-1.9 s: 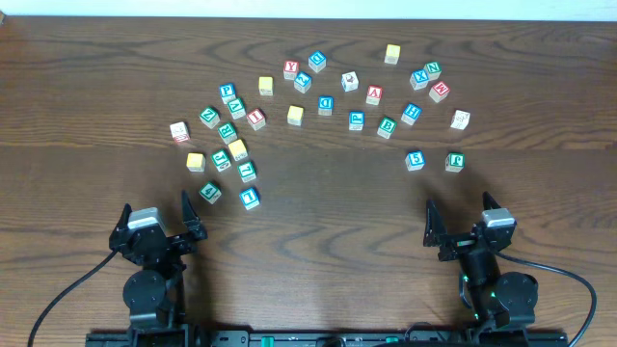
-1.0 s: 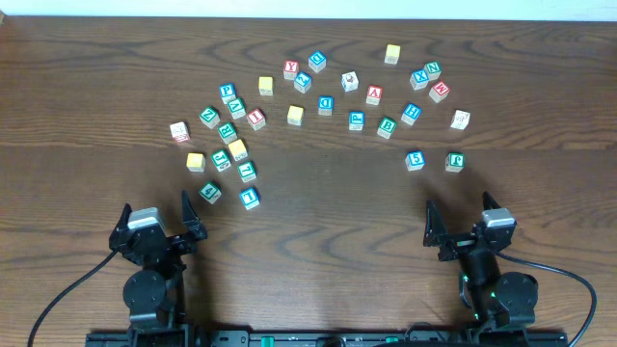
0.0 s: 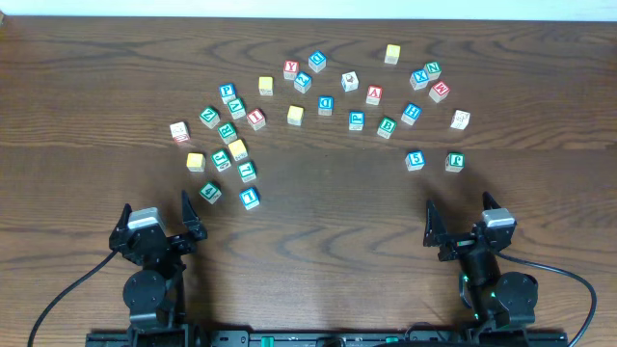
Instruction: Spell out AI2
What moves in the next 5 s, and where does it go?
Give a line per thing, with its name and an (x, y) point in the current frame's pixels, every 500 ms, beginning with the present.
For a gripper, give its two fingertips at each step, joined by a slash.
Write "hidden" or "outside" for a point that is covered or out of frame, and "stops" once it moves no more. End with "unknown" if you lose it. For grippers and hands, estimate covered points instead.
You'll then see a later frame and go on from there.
robot's right gripper: (430, 200)/(480, 193) (430, 200)/(480, 193) (431, 200)/(481, 192) (430, 198)/(481, 189) (426, 183)/(479, 167) (413, 129)/(462, 109) (398, 72)/(443, 57) (380, 50)/(423, 37) (359, 62)/(390, 55) (360, 90)/(387, 93) (363, 83)/(386, 87)

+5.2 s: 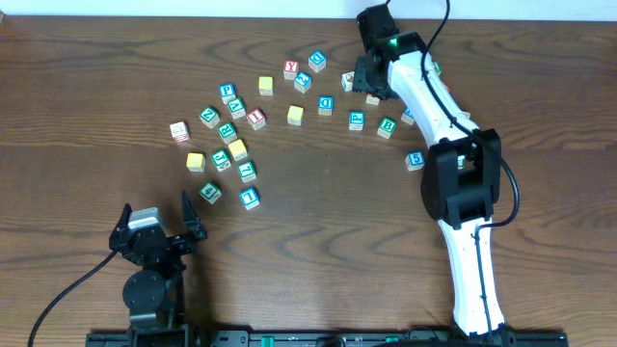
red letter A block: (374, 94) hidden (372, 94) (372, 94) (354, 108) (330, 126) (303, 153) (295, 170) hidden hidden hidden
robot's right gripper: (363, 83)/(385, 87) (365, 92)/(383, 94) (369, 91)/(380, 92) (370, 92)/(380, 92) (365, 83)/(374, 83) (327, 122)/(335, 120) (296, 153)/(304, 151) (285, 166)/(299, 162) (289, 161)/(305, 157) (294, 155)/(307, 152) (283, 185)/(286, 184)

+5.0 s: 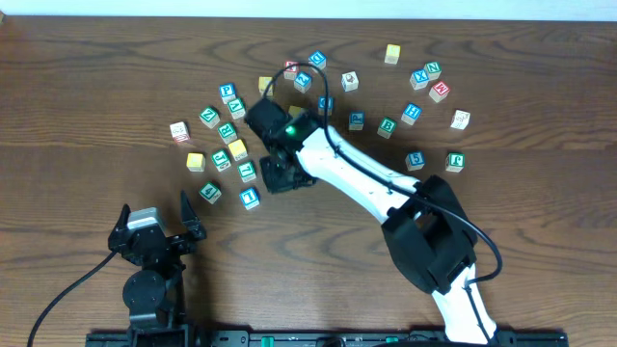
robot's left gripper: (130, 205)/(182, 193) (130, 205)/(182, 193) (130, 205)/(182, 193) (130, 205)/(182, 193) (133, 207)/(184, 195) (133, 207)/(184, 195) (133, 207)/(184, 195) (133, 207)/(184, 195) (133, 208)/(184, 197) (134, 170)/(191, 167) (159, 117)/(211, 115)
robot's right gripper: (283, 185)/(286, 184) (284, 184)/(288, 183) (287, 173)/(292, 172) (294, 174)/(299, 173) (302, 168)/(307, 167) (299, 165)/(305, 164) (294, 163)/(301, 162) (287, 162)/(294, 161) (288, 165)/(295, 164) (342, 97)/(357, 97) (405, 92)/(426, 96)

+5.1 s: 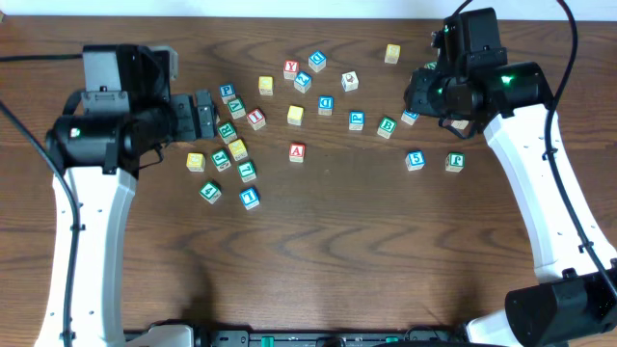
robot's left gripper: (163, 109)/(215, 107) (199, 108)/(242, 100) (228, 106)/(262, 96) (238, 116)/(266, 106) (240, 118)/(266, 108) (243, 121)/(268, 111) (249, 121)/(264, 116) (251, 119)/(262, 115) (242, 108)/(255, 105) (295, 141)/(309, 140) (320, 151)/(333, 152)
robot's right gripper: (406, 95)/(428, 99) (414, 95)/(441, 99) (425, 99)/(453, 104) (426, 104)/(453, 110) (426, 105)/(455, 111) (427, 105)/(458, 111) (428, 106)/(459, 111) (429, 106)/(460, 111) (429, 106)/(460, 111) (432, 100)/(464, 106) (442, 97)/(475, 104)

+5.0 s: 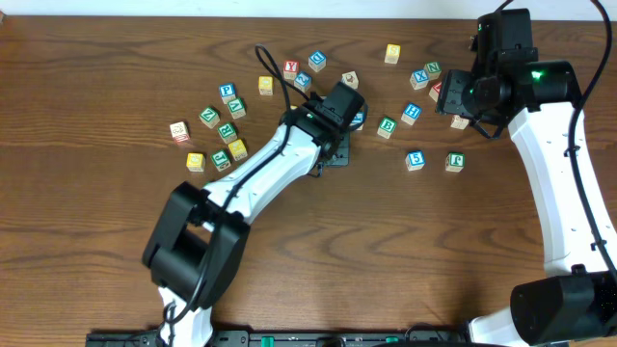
robot's left gripper: (320, 151)/(333, 152) (309, 152)/(322, 153) (310, 148)/(323, 149) (311, 146)/(324, 147) (312, 145)/(325, 146) (306, 149)/(318, 149) (302, 147)/(318, 148) (299, 147)/(320, 148) (289, 118)/(313, 119) (224, 129)/(250, 126) (203, 134)/(228, 130)
robot's right gripper: (442, 97)/(475, 104) (441, 97)/(475, 104) (441, 97)/(475, 104) (441, 98)/(475, 106) (441, 99)/(475, 106) (441, 99)/(475, 106) (442, 99)/(475, 106) (441, 99)/(475, 106) (441, 99)/(476, 106) (440, 93)/(476, 101) (430, 90)/(467, 97)

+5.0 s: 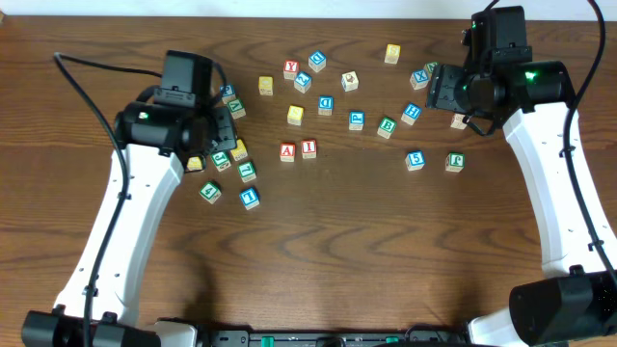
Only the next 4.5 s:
robot's right gripper: (430, 90)/(467, 97) (426, 90)/(462, 98) (426, 94)/(463, 101) (425, 93)/(462, 100) (420, 92)/(456, 99) (430, 95)/(465, 104) (443, 100)/(477, 110) (430, 88)/(464, 96) (408, 75)/(436, 80) (349, 50)/(377, 48)

